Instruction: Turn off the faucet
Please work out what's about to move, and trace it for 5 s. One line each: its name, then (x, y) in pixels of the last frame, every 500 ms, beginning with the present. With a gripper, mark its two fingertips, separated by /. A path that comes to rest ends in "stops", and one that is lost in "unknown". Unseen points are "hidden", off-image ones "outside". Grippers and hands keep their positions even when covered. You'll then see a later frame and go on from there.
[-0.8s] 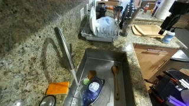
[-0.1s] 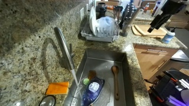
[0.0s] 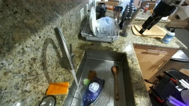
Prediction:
gripper: (147, 29)/(141, 32) (126, 40)/(120, 46) (121, 41)/(114, 46) (106, 49)/(98, 53) (101, 43)/(94, 46) (88, 41)/(80, 44) (87, 40)/(80, 43) (84, 41)/(76, 44) (80, 44)/(72, 47) (81, 48)/(73, 51) (82, 60)/(74, 64)

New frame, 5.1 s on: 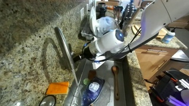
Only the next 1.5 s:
gripper: (81, 58)/(73, 62) (87, 44)/(79, 47) (85, 42)/(77, 45) (77, 43)/(70, 47)

